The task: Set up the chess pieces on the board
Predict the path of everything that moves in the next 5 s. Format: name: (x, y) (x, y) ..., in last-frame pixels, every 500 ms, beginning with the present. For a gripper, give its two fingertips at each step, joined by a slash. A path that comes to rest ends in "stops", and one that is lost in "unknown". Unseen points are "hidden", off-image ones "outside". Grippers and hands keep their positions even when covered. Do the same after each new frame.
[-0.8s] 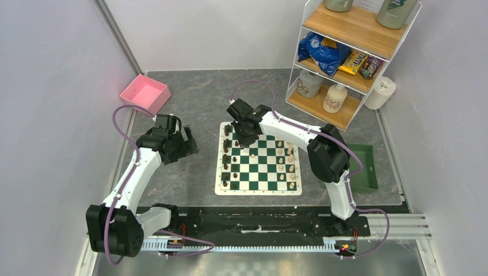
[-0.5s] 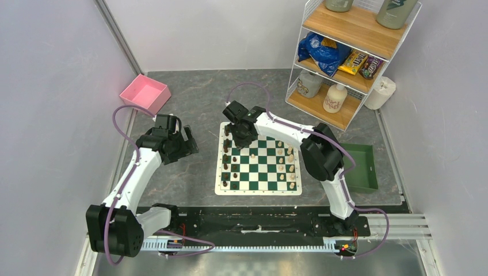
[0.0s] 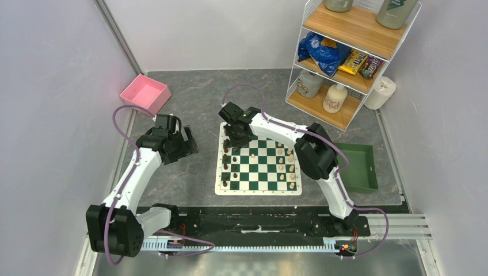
white pawn: (253, 156) (253, 156) (253, 156) (253, 156) (253, 156) (253, 156) (253, 156) (253, 156) (260, 162) (271, 173) (282, 183)
robot's right gripper: (236, 148)/(237, 148) (236, 149)/(238, 149) (234, 150)/(240, 148) (236, 143)/(246, 139) (246, 146)/(256, 144) (250, 152)/(256, 150) (251, 154)/(255, 153) (252, 155)/(254, 155) (260, 160)/(262, 159) (278, 179)/(279, 178) (282, 183)/(283, 183)

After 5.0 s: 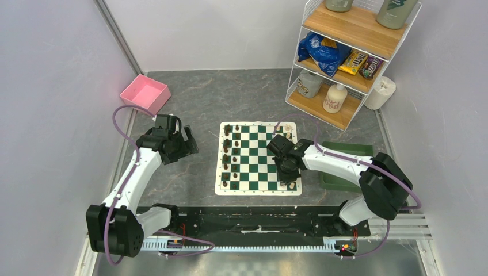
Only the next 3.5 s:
robot's left gripper: (178, 159)/(197, 150) (178, 159)/(197, 150) (178, 159)/(197, 151) (178, 159)/(198, 151) (178, 159)/(198, 151) (173, 155)/(193, 147) (166, 152)/(187, 144) (164, 151)/(184, 142)
robot's right gripper: (282, 184)/(284, 183) (282, 184)/(283, 184) (282, 185)/(283, 184) (281, 185)/(283, 185) (278, 185)/(286, 183) (280, 160)/(300, 157) (306, 139)/(328, 143) (299, 134)/(321, 138)

